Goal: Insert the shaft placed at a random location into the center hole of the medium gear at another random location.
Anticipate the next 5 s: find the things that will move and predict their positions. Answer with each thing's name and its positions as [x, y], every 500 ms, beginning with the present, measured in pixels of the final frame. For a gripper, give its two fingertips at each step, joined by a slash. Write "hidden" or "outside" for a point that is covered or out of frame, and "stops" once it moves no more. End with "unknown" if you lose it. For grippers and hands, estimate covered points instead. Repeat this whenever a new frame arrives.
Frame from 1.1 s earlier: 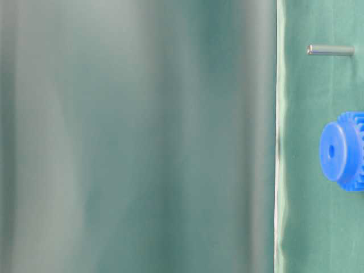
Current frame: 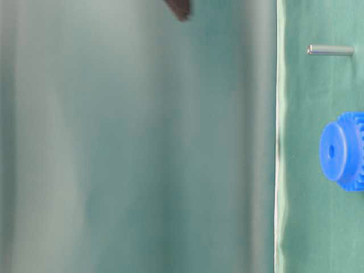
metal shaft: [331, 50] [331, 50] [331, 50] [331, 50] [329, 50] [296, 54] [283, 54] [282, 77] [288, 130] [291, 152] [300, 153]
black gripper: [184, 19]/[181, 17] [241, 36]/[233, 32] [298, 52]/[284, 48] [322, 57]/[307, 53] [316, 55]/[312, 54] [282, 59]/[278, 57] [269, 59]/[266, 58] [267, 82]/[264, 81] [271, 135]/[268, 134] [273, 158]/[270, 156] [283, 160]/[279, 159]

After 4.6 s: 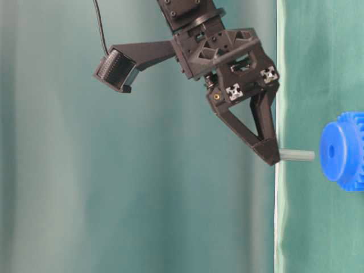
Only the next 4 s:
metal shaft: [291, 155] [302, 152] [309, 150] [299, 148] [294, 150] [306, 150] [320, 150] [333, 151] [343, 151]
black gripper: [274, 161]/[270, 159] [285, 160]/[282, 158] [292, 159]/[288, 157] [281, 156]/[277, 154] [277, 158]/[273, 157] [289, 158]/[286, 157] [303, 158]/[300, 157] [316, 159]/[312, 157] [326, 159]/[322, 157]

